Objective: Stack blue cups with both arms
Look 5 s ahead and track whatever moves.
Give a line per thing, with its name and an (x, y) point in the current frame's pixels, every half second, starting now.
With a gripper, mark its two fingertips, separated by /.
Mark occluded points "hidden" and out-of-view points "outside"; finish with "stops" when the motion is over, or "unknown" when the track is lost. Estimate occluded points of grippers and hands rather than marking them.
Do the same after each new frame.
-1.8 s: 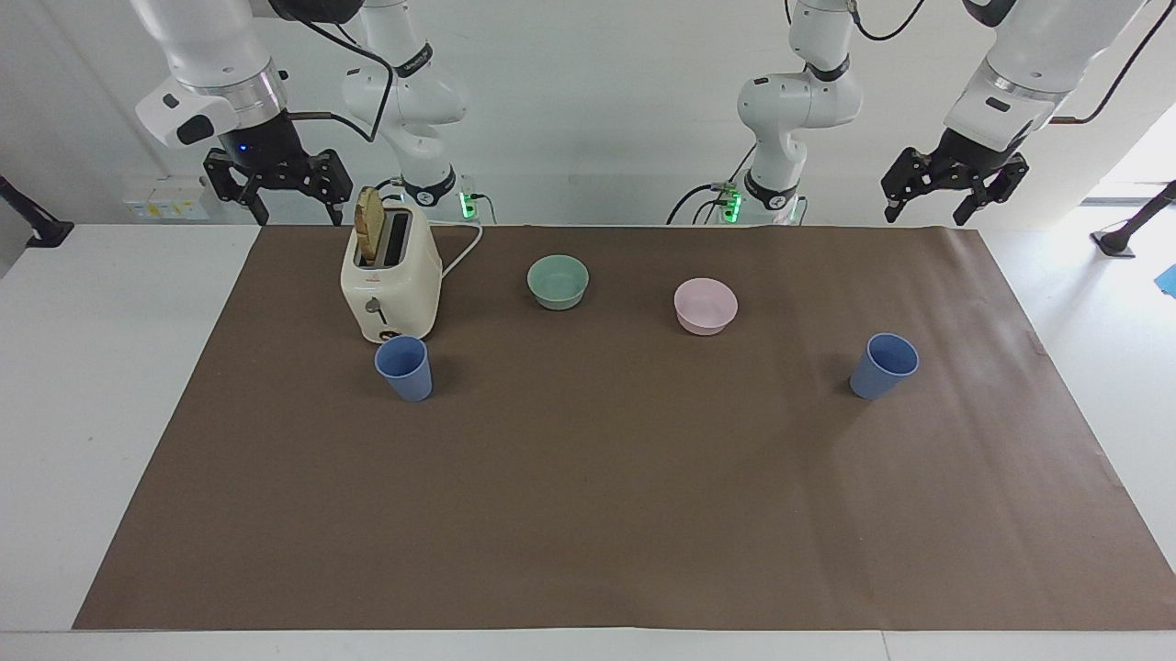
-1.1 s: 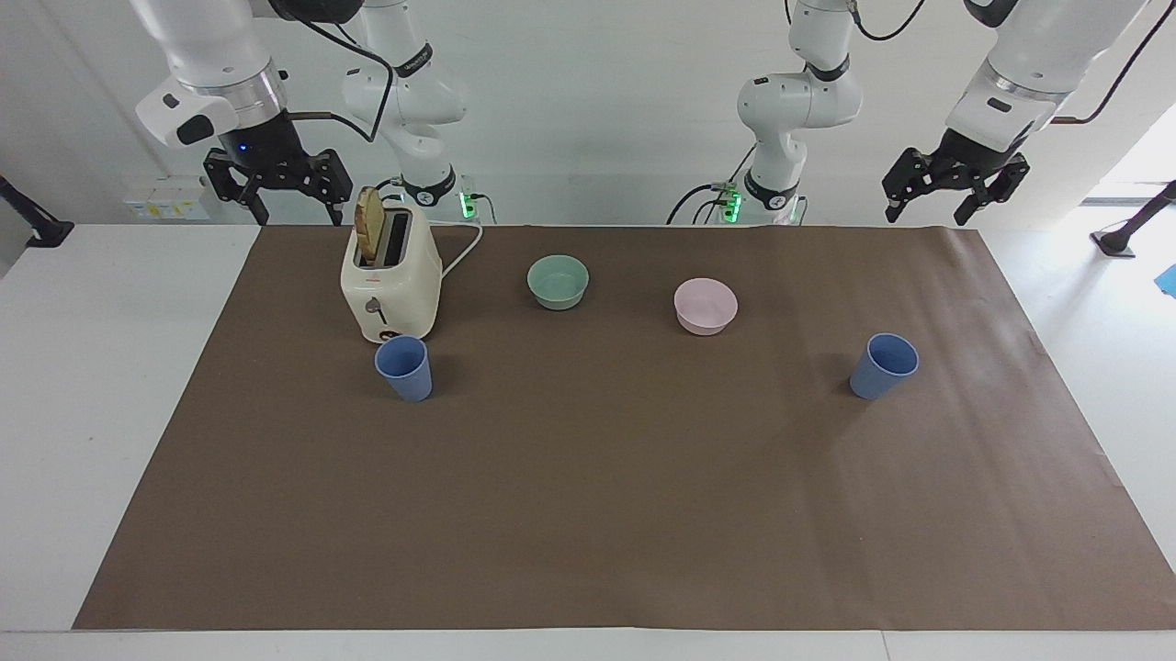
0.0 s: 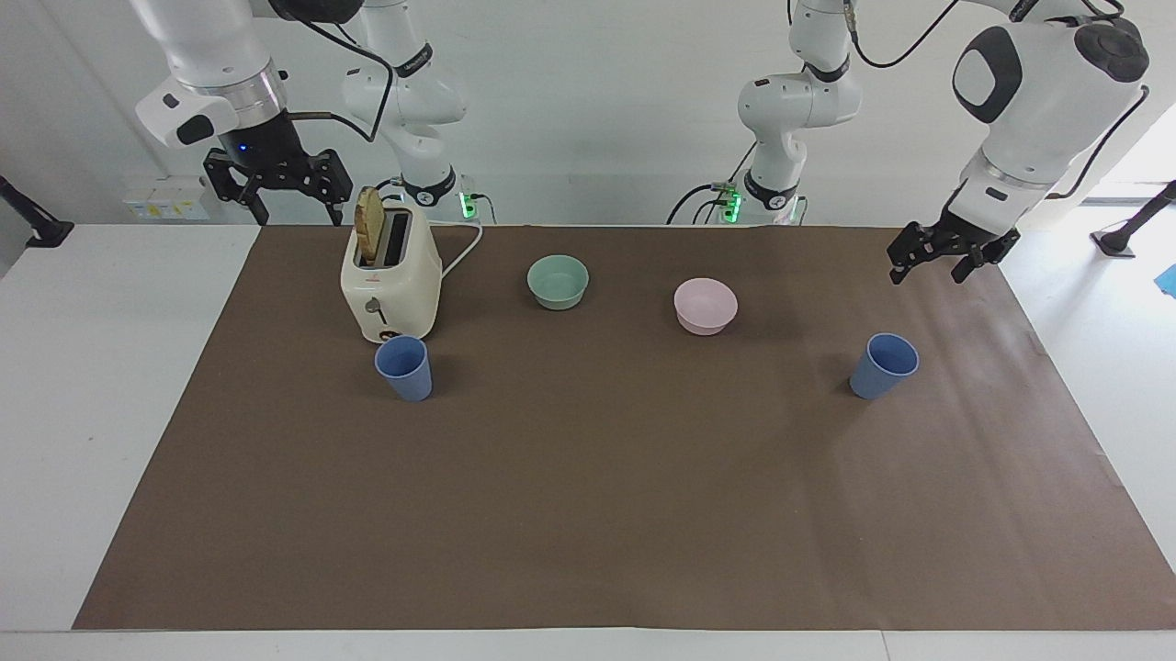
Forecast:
blue cup: (884, 365) (884, 365) (884, 365) (885, 368) (886, 385) (788, 385) (680, 386) (642, 393) stops
robot's left gripper: (899, 282)/(956, 280) (923, 356)/(973, 349) (904, 369)/(950, 362) (905, 370)/(919, 369) (925, 379)/(928, 379) (817, 384)/(820, 384) (686, 378)/(689, 378) (663, 391)/(665, 391) (654, 400)/(681, 395) (714, 380)/(766, 369) (816, 338)/(875, 334)

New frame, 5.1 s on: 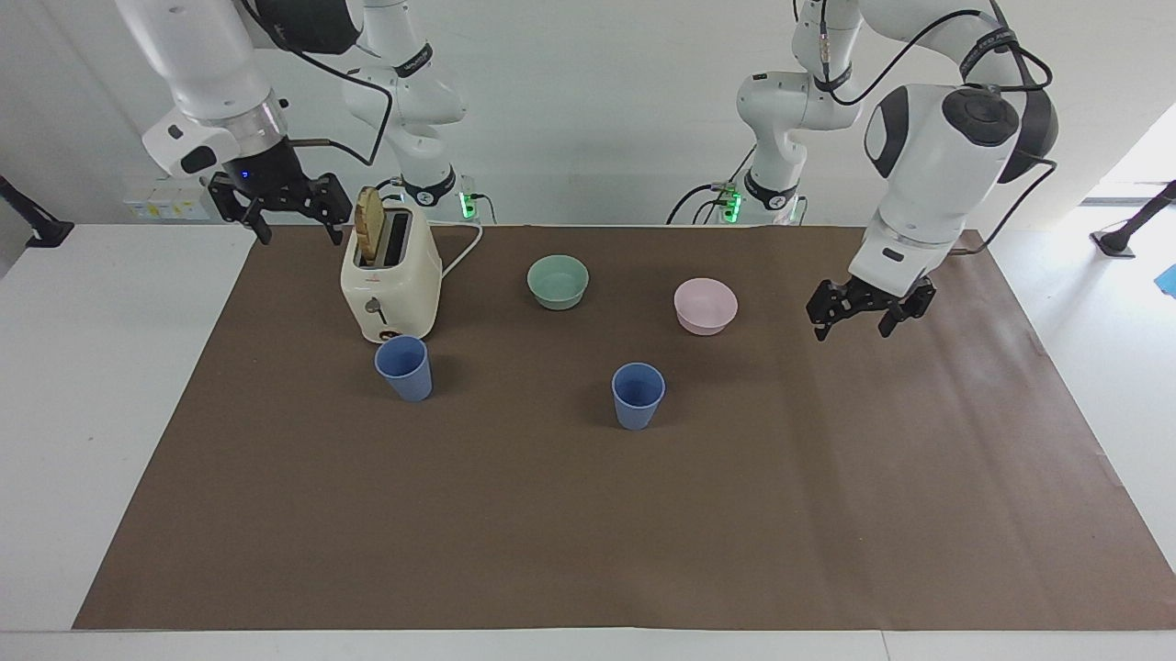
blue cup: (404, 367) (404, 367) (404, 367) (404, 367) (401, 366) (417, 373) (455, 374) (523, 359) (597, 337) (629, 339) (633, 357)
robot's left gripper: (825, 336)/(884, 333) (860, 298)/(922, 299) (874, 235)/(940, 237) (893, 227)/(957, 231) stops
robot's right gripper: (270, 239)/(336, 240) (315, 332)/(372, 331) (338, 367)/(391, 365) (346, 365)/(397, 363) (365, 367)/(383, 367) (396, 377)/(399, 376) (471, 363)/(475, 363) (558, 335)/(562, 334) (605, 330)/(608, 329) (608, 344)/(612, 343) (605, 357)/(609, 357)

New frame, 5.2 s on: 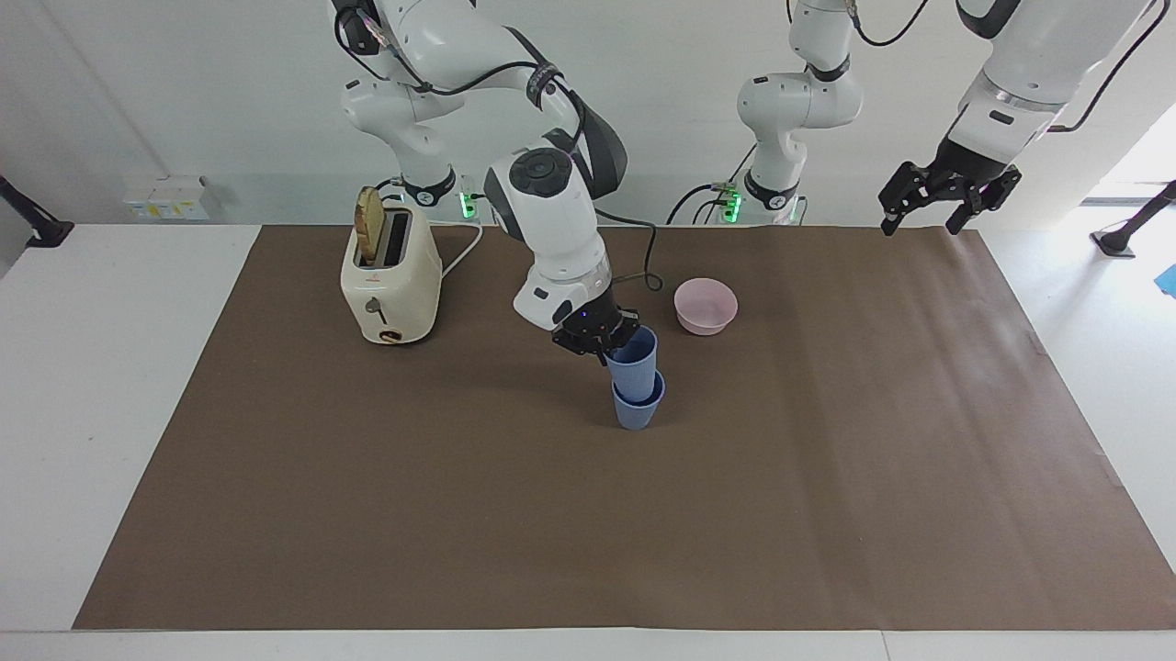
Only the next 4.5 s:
blue cup: (632, 364) (632, 369) (636, 388) stops
robot's right gripper: (605, 362)/(609, 361) (606, 372)/(609, 371) (587, 374)/(626, 368) (551, 382)/(606, 375) (451, 349)/(512, 344) (352, 294)/(419, 289) (335, 261)/(401, 259) (330, 259)/(396, 259) (321, 259)/(387, 260) (313, 260)/(378, 261)

